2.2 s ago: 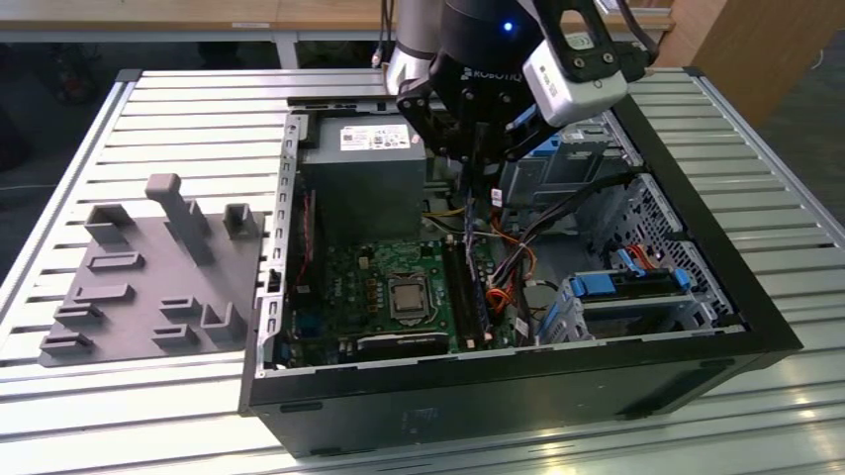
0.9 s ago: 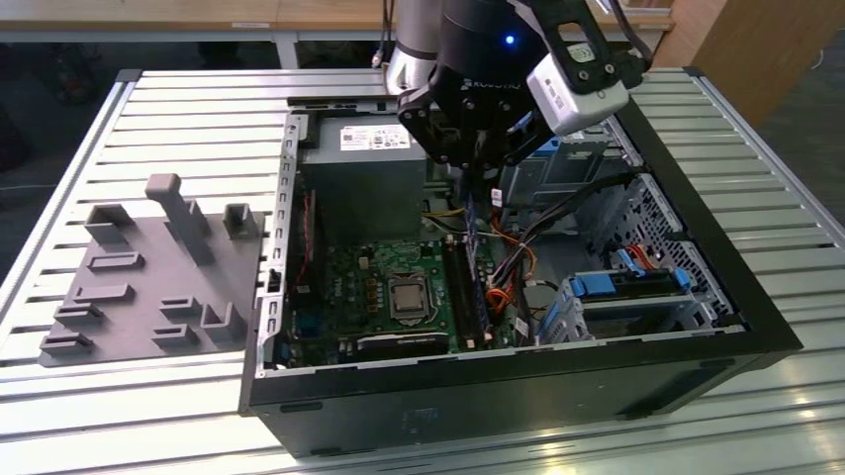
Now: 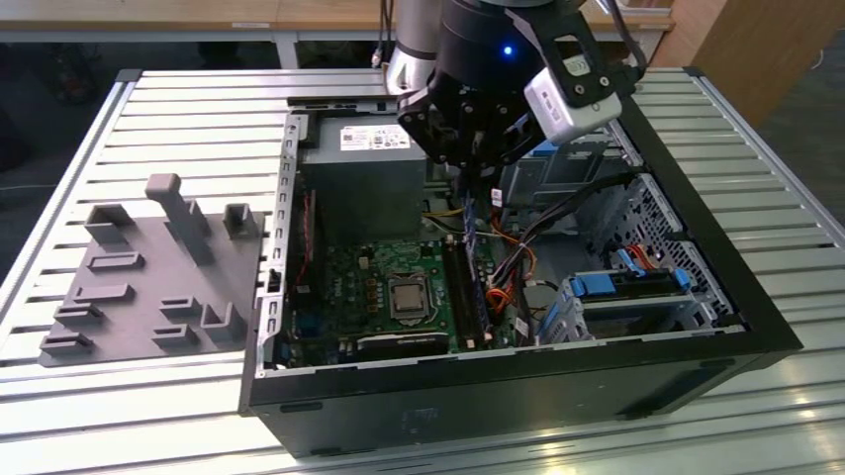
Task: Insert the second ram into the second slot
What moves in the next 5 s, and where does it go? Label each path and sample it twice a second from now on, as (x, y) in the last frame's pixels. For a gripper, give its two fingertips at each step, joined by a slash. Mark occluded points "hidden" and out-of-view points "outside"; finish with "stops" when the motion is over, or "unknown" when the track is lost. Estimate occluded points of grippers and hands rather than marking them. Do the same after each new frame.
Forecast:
gripper: (470, 191)/(466, 191) (470, 192)/(465, 192) (469, 195)/(465, 194) (469, 195)/(465, 195) (469, 196)/(465, 196) (469, 197)/(465, 197) (468, 199)/(464, 199) (467, 203)/(463, 203) stops

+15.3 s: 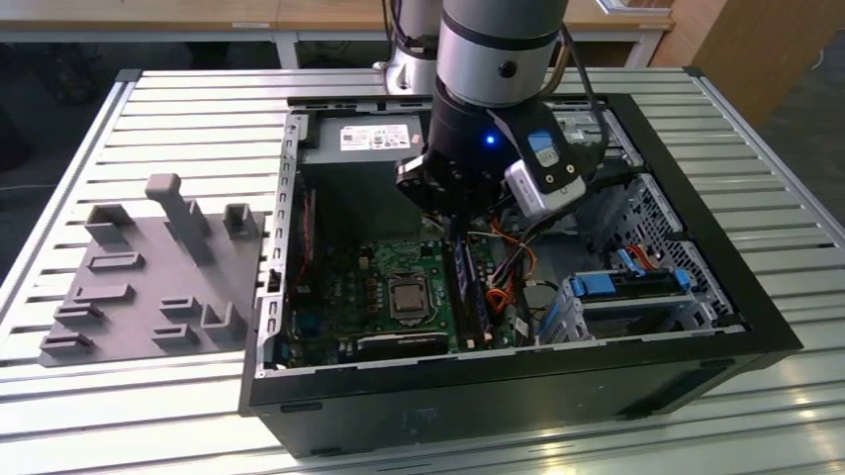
blue RAM stick: (463, 268) (463, 270) (462, 272) (462, 274) (462, 277) (461, 279) stops
gripper: (460, 234)/(457, 234) (459, 236)/(456, 236) (459, 239)/(455, 239) (458, 244)/(455, 244) (459, 248)/(456, 248) (458, 252)/(455, 252) (457, 256)/(453, 256) stops

